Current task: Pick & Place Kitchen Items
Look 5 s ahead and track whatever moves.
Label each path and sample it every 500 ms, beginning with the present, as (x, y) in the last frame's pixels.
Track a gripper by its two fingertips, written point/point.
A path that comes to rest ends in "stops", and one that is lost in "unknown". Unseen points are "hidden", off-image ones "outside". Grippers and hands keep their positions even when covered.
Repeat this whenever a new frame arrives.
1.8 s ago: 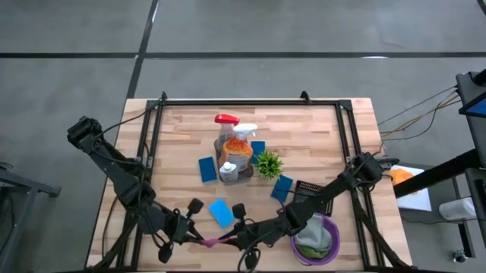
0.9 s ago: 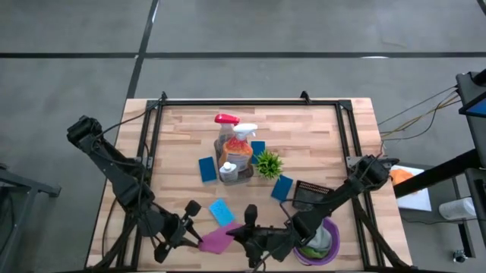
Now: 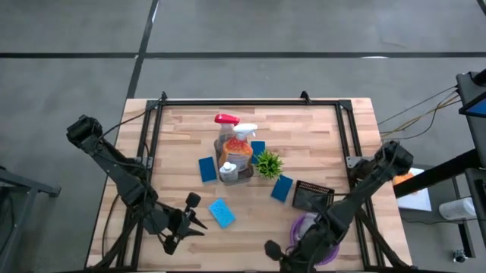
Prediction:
magenta cloth: hidden (305, 263) (310, 243) (316, 235) stops
robot's left gripper: (207, 229)/(204, 234) (208, 226)/(206, 232) (208, 226)/(206, 231) (208, 226)/(206, 231) (209, 226)/(206, 231) (209, 226)/(206, 231) (213, 223)/(211, 228) (213, 214)/(212, 220) (217, 207)/(213, 222) (219, 204)/(216, 214) (218, 209)/(218, 209)
robot's right gripper: outside (301, 254)/(301, 254) (310, 236)/(310, 236) (314, 236)/(314, 236) (314, 239)/(312, 228) (320, 241)/(318, 223) (301, 225)/(300, 214) (297, 226)/(296, 217) (297, 226)/(296, 217) (297, 226)/(296, 217) (289, 230)/(288, 222)

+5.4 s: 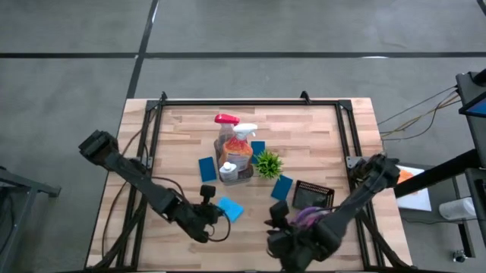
blue sponge: (228, 209) (229, 208) (229, 208) (229, 208) (228, 214) (225, 232) (233, 227) (283, 171) (309, 179) (321, 184) hidden
robot's left gripper: (223, 213)/(223, 213) (223, 212)/(223, 212) (223, 212)/(223, 212) (223, 212)/(223, 212) (221, 217)/(221, 218) (230, 216)/(228, 221) (208, 198)/(207, 204) (204, 188)/(203, 193) (208, 181)/(207, 186) stops
robot's right gripper: (268, 231)/(266, 223) (254, 225)/(250, 210) (240, 222)/(236, 207) (236, 211)/(235, 206) (236, 216)/(236, 216) (233, 234)/(233, 234) (239, 230)/(239, 230) (291, 178)/(291, 178) (317, 181)/(317, 181) (328, 186)/(328, 186) (325, 191)/(325, 191)

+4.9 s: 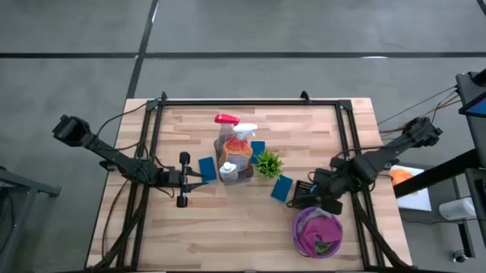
robot's left gripper: (209, 178)/(208, 183) (209, 178)/(208, 183) (209, 178)/(208, 183) (209, 178)/(209, 183) (209, 178)/(209, 183) (209, 178)/(209, 183) (209, 178)/(209, 183) (209, 178)/(209, 183) (199, 173)/(200, 178) (200, 175)/(202, 179) (207, 174)/(209, 185)
robot's right gripper: (326, 191)/(326, 191) (322, 191)/(322, 191) (326, 198)/(326, 198) (324, 198)/(324, 198) (321, 200)/(321, 200) (313, 198)/(304, 190) (302, 192)/(292, 181) (265, 203)/(262, 187) (252, 212)/(249, 195) (257, 217)/(254, 200) (258, 220)/(255, 203)

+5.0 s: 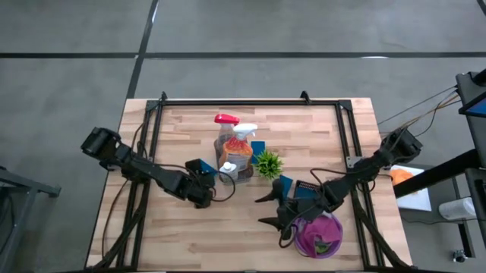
blue sponge: (205, 171) (205, 172) (204, 176) (203, 179) (203, 179) (202, 178) (206, 186) (216, 206) (226, 226) (230, 230) (234, 230)
robot's left gripper: (207, 174)/(209, 185) (203, 173)/(205, 187) (203, 200)/(201, 208) (202, 199)/(201, 205) (195, 180)/(192, 193) (196, 182)/(195, 187) (192, 193)/(192, 193) (202, 218)/(202, 218) (215, 234)/(215, 234) (219, 237)/(219, 237) (221, 232)/(221, 232)
robot's right gripper: (258, 220)/(255, 203) (259, 223)/(256, 206) (260, 225)/(257, 208) (260, 225)/(257, 208) (260, 225)/(257, 208) (260, 225)/(257, 208) (261, 225)/(257, 208) (261, 234)/(255, 217) (249, 238)/(244, 222) (247, 235)/(242, 218) (246, 234)/(243, 225)

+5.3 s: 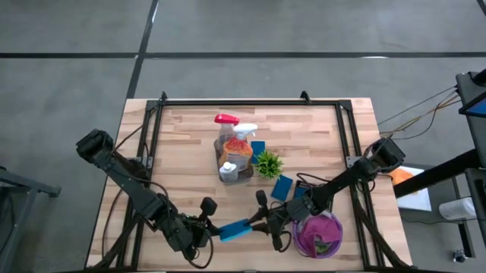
blue sponge: (235, 230) (240, 234) (250, 244) (273, 201) (298, 177) (313, 179) (318, 183) (316, 187) (314, 192) (312, 194) (311, 195)
robot's left gripper: (222, 231)/(222, 231) (223, 236)/(221, 239) (229, 234)/(225, 242) (227, 208)/(225, 216) (216, 188)/(215, 196) (217, 185)/(216, 193) stops
robot's right gripper: (244, 229)/(243, 226) (246, 236)/(246, 236) (257, 239)/(257, 239) (281, 201)/(281, 201) (307, 177)/(307, 177) (327, 184)/(327, 184) (328, 192)/(328, 192) (326, 197)/(326, 197) (323, 197)/(323, 197) (315, 196)/(310, 193) (313, 196)/(300, 188)

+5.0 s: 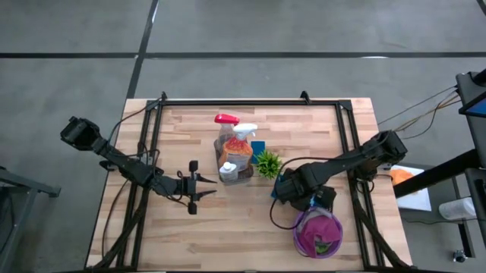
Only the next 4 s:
black rectangular basket: (313, 197) (313, 197) (314, 196) (314, 196) (320, 197) (321, 197) (324, 198) stops
robot's right gripper: (313, 196)/(300, 188) (308, 195)/(294, 188) (300, 189)/(290, 184) (292, 187)/(291, 187) (301, 191)/(301, 191) (299, 189)/(299, 189) (304, 193)/(304, 193) (287, 192)/(287, 192) (267, 199)/(264, 191)

